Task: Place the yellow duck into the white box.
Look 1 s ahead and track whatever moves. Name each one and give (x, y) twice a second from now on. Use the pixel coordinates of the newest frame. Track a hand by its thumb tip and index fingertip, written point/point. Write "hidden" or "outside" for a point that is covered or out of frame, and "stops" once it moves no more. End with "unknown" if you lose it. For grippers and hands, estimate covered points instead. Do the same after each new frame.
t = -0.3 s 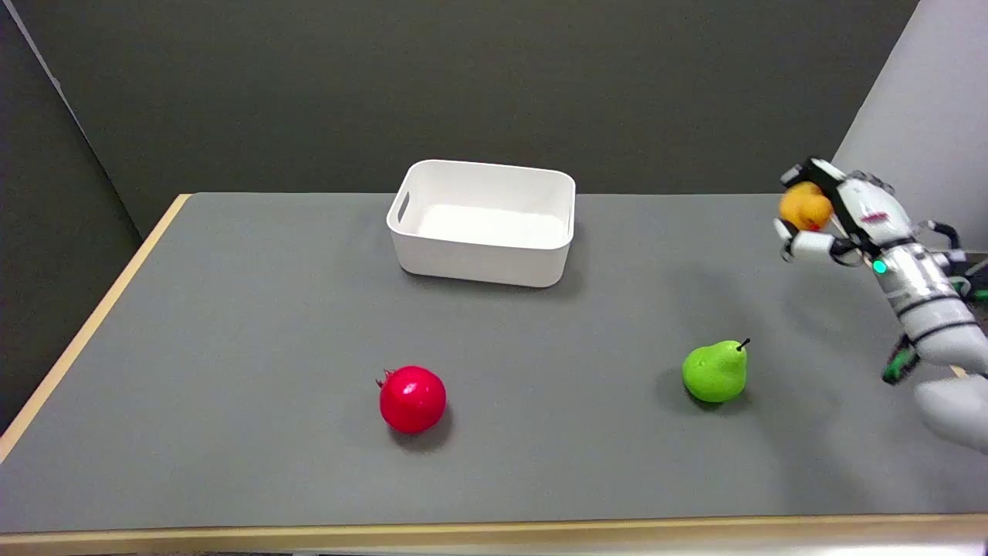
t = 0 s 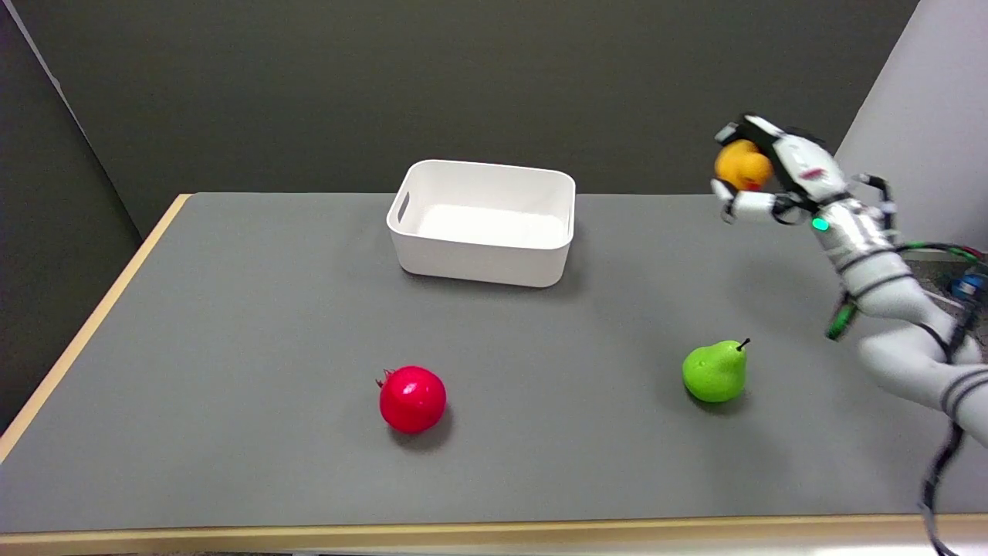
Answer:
yellow duck: (743, 165) (591, 156) (497, 175)
white robot hand: (715, 184)/(722, 141) (571, 178)/(570, 133) (479, 196)/(476, 154)

